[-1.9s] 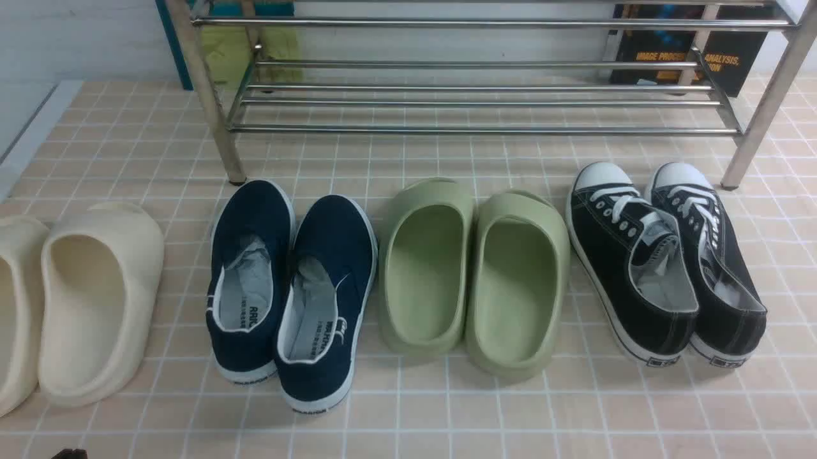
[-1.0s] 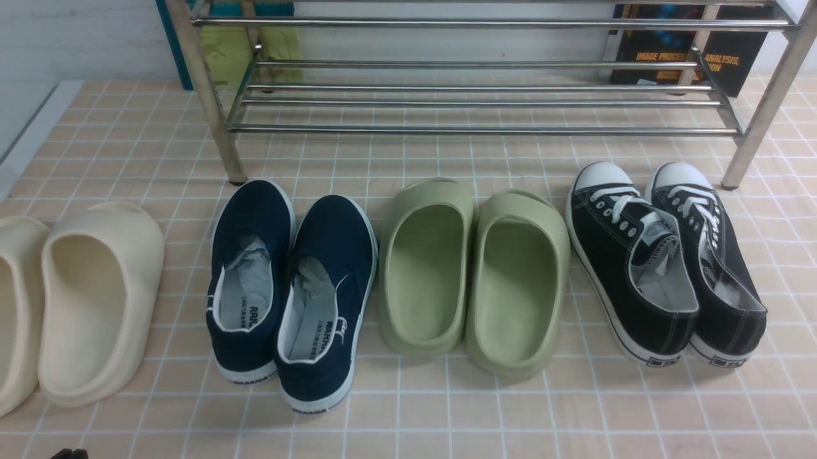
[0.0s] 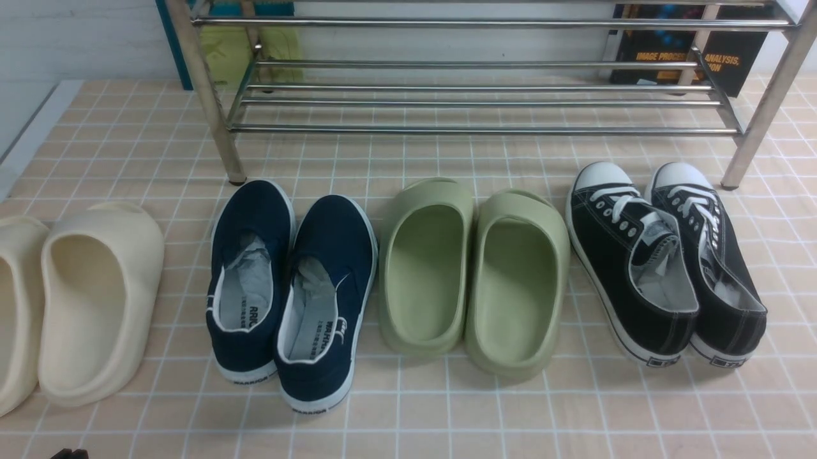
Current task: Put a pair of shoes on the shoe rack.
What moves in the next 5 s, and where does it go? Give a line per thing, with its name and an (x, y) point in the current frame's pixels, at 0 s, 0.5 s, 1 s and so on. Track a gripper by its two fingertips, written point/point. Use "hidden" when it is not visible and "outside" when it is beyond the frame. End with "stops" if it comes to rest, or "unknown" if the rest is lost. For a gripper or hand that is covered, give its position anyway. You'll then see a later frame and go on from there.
black lace-up sneaker: (632, 264) (632, 264) (632, 264) (632, 264) (632, 264) (632, 264) (636, 259) (654, 237) (633, 142) (612, 101) (610, 95)
robot's right gripper: outside outside outside (659, 255)/(662, 254) (621, 196)/(650, 181) (713, 280)/(725, 274) (606, 313)/(646, 297) (633, 281)/(635, 281) (613, 156)/(615, 156) (598, 120)/(599, 119) (591, 119)/(596, 117)

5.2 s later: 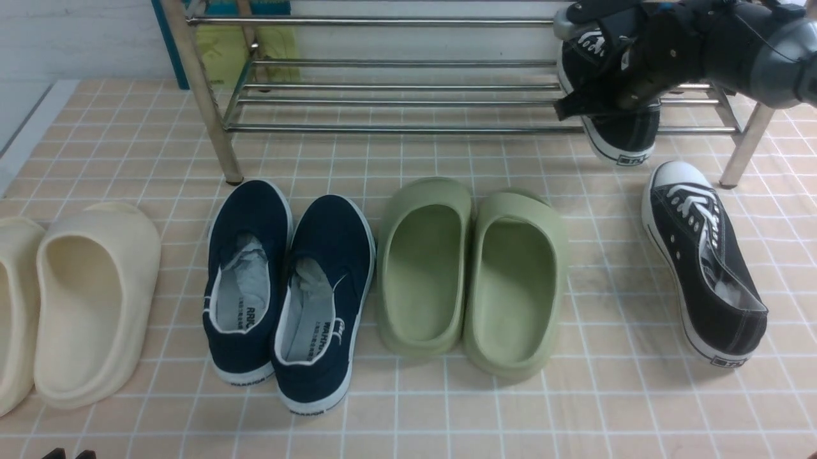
black lace-up sneaker: (705, 264) (705, 264) (705, 264) (716, 263) (735, 232) (738, 154) (709, 110) (694, 99) stops
robot's right gripper: (585, 112)/(603, 105) (620, 69)/(664, 55) (685, 203)/(732, 189) (683, 291)/(708, 288) (759, 249)/(761, 249) (732, 167)/(733, 167) (694, 123)/(695, 123) (672, 112)/(677, 111) (662, 94)/(700, 86) (709, 71)/(725, 69) (785, 248)/(792, 246)

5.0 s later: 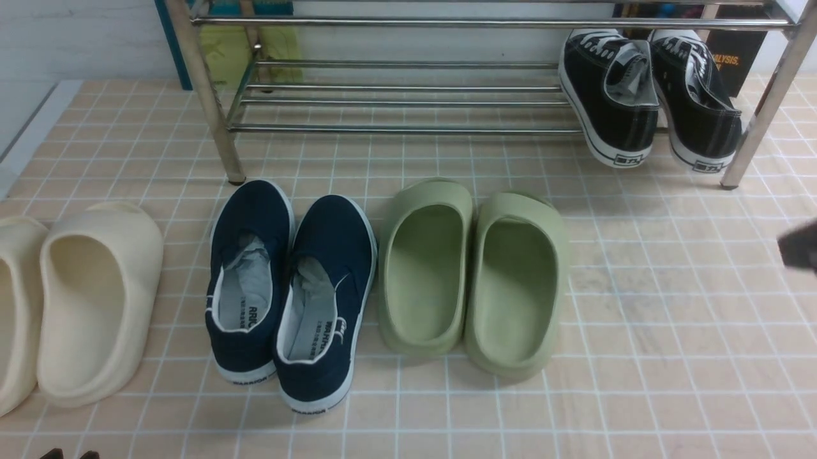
robot's right gripper: (785, 248)/(792, 246) outside outside outside outside outside stops

